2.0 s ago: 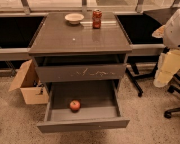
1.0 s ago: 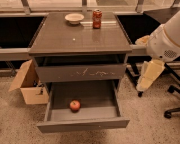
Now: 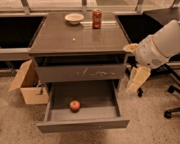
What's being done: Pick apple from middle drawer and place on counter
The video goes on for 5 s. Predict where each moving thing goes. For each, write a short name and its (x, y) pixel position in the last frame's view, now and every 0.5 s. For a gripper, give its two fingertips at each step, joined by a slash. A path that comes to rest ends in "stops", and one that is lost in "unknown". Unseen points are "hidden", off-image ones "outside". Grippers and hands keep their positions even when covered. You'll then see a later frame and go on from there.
robot gripper: (128, 93)/(123, 49) (118, 99)/(113, 58) (110, 105)/(106, 67) (105, 106)/(102, 72) (99, 108)/(99, 77) (95, 109)/(95, 81) (91, 110)/(93, 84) (89, 110)/(92, 85) (87, 111)/(91, 87) (83, 110)/(90, 87) (80, 110)/(87, 88)

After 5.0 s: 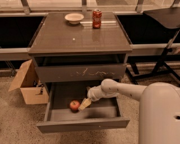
red apple: (75, 105) (75, 105) (75, 105) (75, 105) (75, 105) (75, 105) (75, 104) (77, 101) (77, 99) (77, 100) (78, 102)
robot gripper: (80, 110)/(87, 88) (77, 111)/(84, 89) (74, 113)/(81, 91) (73, 114)/(79, 92) (72, 115)/(78, 94) (71, 112)/(75, 98) (72, 109)/(74, 98) (73, 106)/(75, 95) (74, 105)/(75, 94) (75, 106)/(74, 94) (76, 109)/(75, 96)

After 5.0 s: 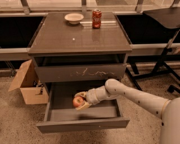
red apple: (78, 102) (81, 100) (84, 99) (86, 91) (88, 84) (90, 78) (91, 74) (93, 66) (94, 58) (94, 52) (93, 45)
robot gripper: (76, 109)/(75, 96) (79, 108)/(77, 93) (81, 107)/(79, 92) (83, 100)/(81, 84) (85, 93)/(83, 76) (86, 87)/(84, 70) (87, 83)/(85, 66) (89, 75)/(88, 58) (90, 67)/(90, 51) (90, 61)/(90, 44) (89, 53)/(89, 37)

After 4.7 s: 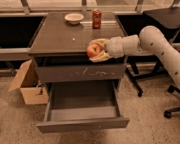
red apple: (94, 51) (93, 42) (92, 37) (90, 34) (86, 30) (81, 27) (77, 28) (75, 30) (74, 32) (76, 34) (76, 35)
robot gripper: (90, 59)/(89, 43) (89, 51)/(88, 34) (88, 46)/(87, 30) (85, 43)/(85, 27) (82, 37)/(83, 23) (76, 34)/(79, 21) (72, 34)/(76, 22) (70, 36)/(75, 24) (69, 37)/(75, 26) (71, 39)/(76, 28) (71, 41)/(77, 29)

